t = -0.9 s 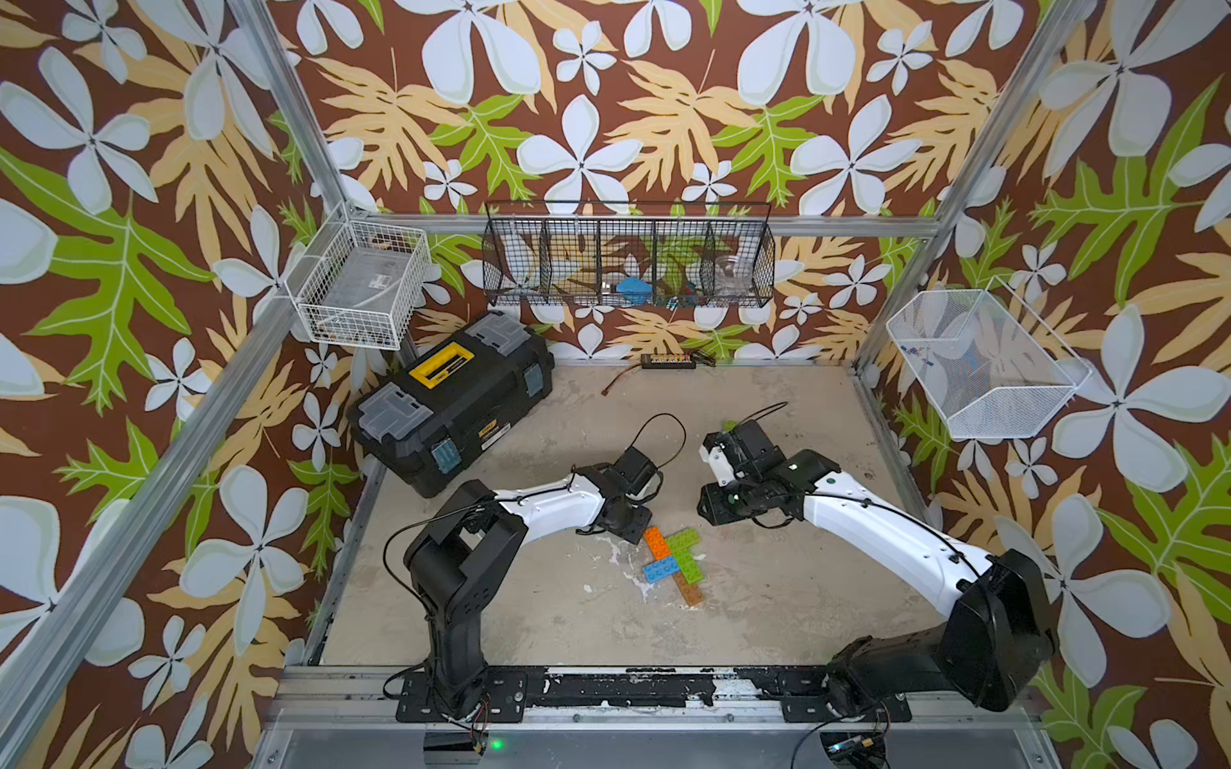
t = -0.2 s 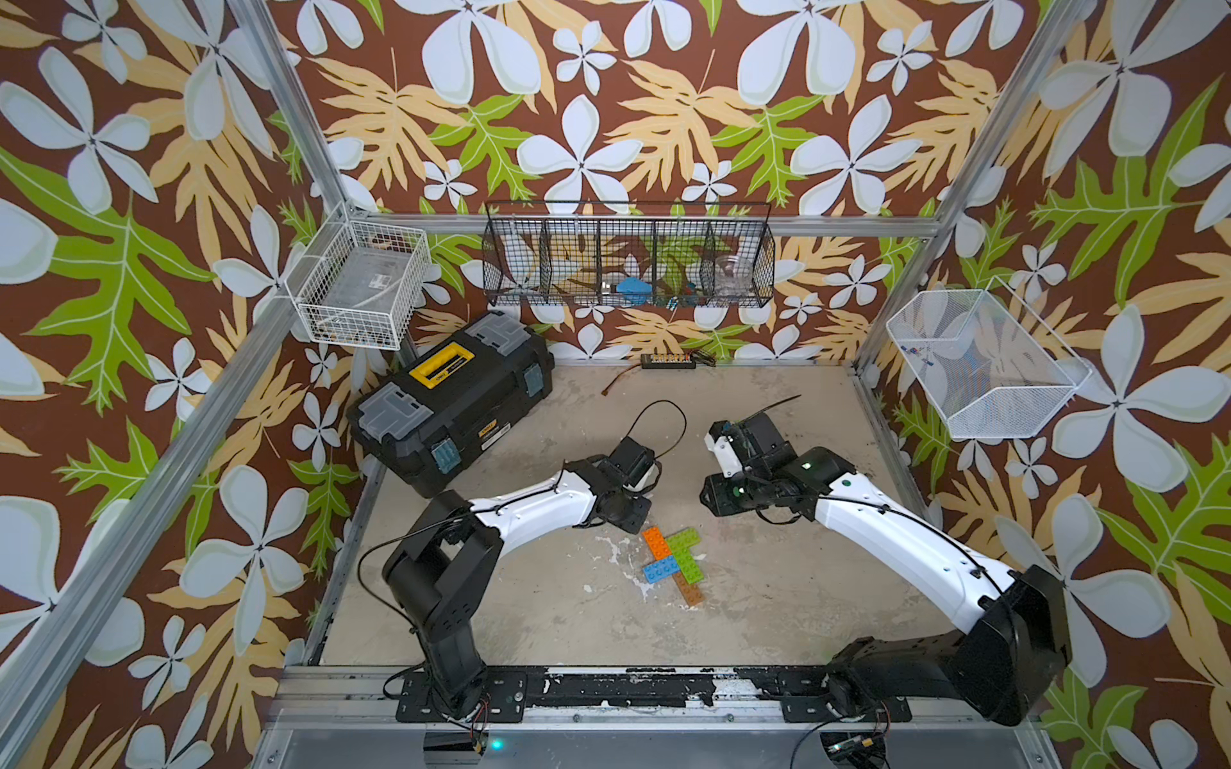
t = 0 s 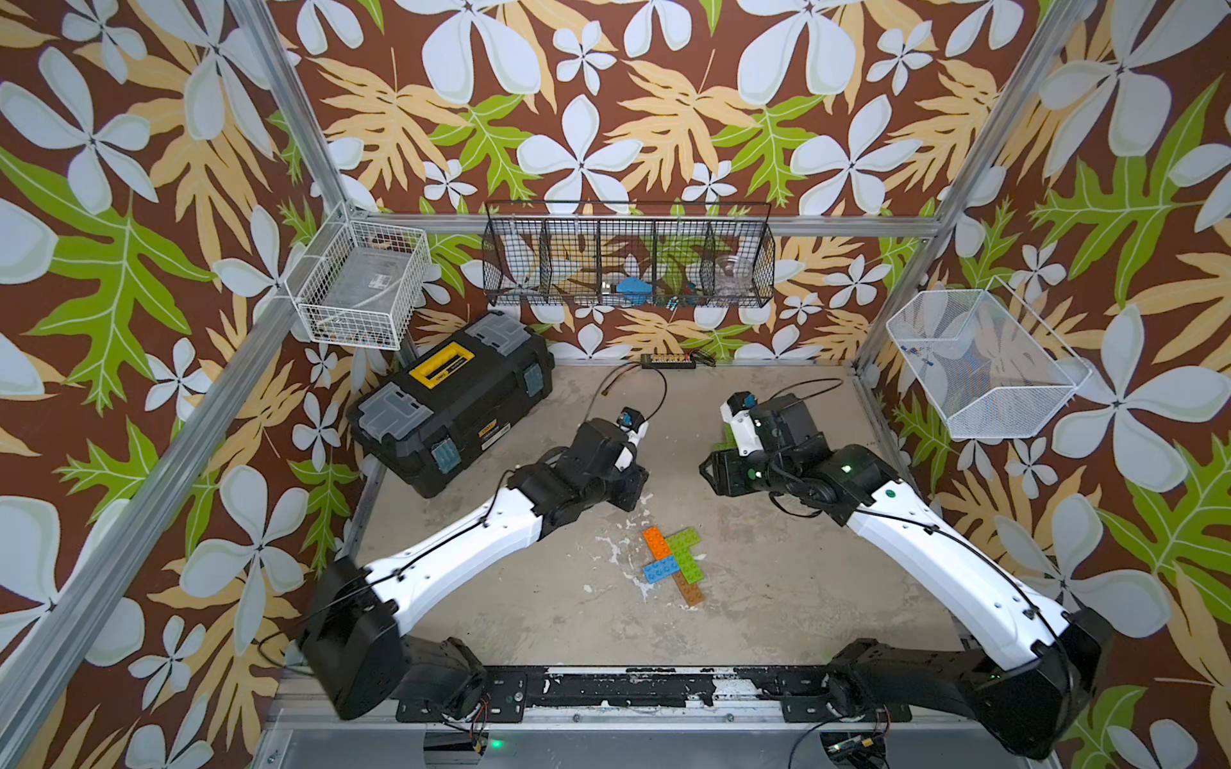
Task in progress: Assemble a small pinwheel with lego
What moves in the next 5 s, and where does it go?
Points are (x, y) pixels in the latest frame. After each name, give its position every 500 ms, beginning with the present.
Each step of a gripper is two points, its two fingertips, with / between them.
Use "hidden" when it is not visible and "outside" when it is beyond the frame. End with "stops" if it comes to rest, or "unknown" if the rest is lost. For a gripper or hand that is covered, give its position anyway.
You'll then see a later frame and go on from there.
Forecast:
small green lego brick: hidden (619, 452) (642, 454) (650, 461) (652, 463) (690, 469) hidden hidden hidden hidden hidden
robot's left gripper: (631, 471)/(647, 478) (615, 443)/(629, 459) (638, 437)/(649, 462) (649, 444)/(658, 471) (649, 446)/(658, 472) (590, 402)/(635, 432) (556, 548)/(598, 539) (602, 559)/(644, 562) (608, 558)/(648, 568) (612, 563)/(650, 575) (616, 566)/(653, 579)
robot's right gripper: (700, 469)/(728, 464) (693, 422)/(729, 414) (660, 451)/(664, 434) (657, 457)/(656, 445) (653, 459)/(652, 454) (682, 460)/(693, 457) (689, 519)/(700, 513) (671, 541)/(683, 535) (668, 552)/(679, 546) stops

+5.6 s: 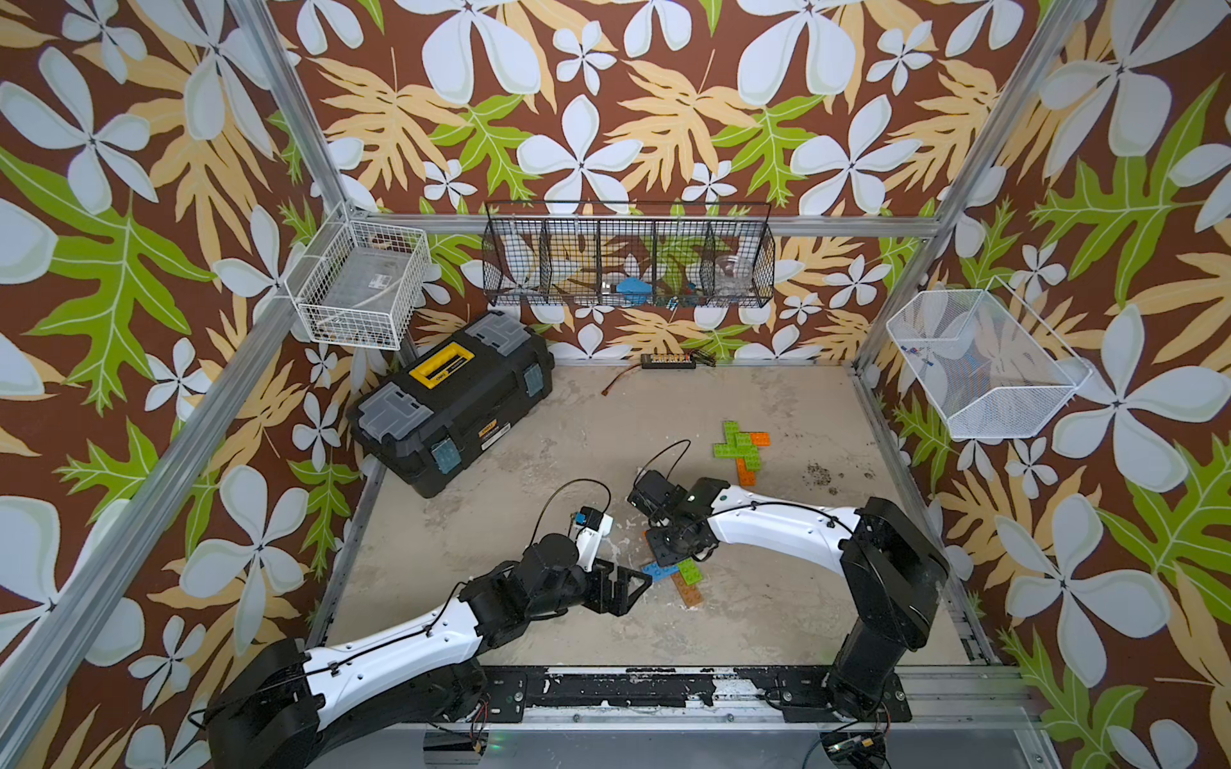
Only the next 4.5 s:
four-colour lego pinwheel: (673, 561) (673, 563) (673, 564) (685, 546) (681, 511) stops
robot's left gripper: (614, 568)/(650, 581) (613, 568)/(649, 581) (609, 568)/(645, 581) (615, 559)/(653, 571) (617, 523)/(657, 528) (617, 523)/(657, 530) (586, 471)/(633, 484) (493, 458)/(545, 460) (468, 478)/(517, 477) (458, 474)/(507, 468)
robot's right gripper: (665, 555)/(677, 550) (667, 558)/(679, 552) (665, 553)/(677, 549) (679, 536)/(692, 533) (676, 492)/(688, 491) (669, 492)/(690, 489) (684, 449)/(730, 448) (771, 454)/(822, 457) (785, 472)/(833, 475) (789, 467)/(838, 472)

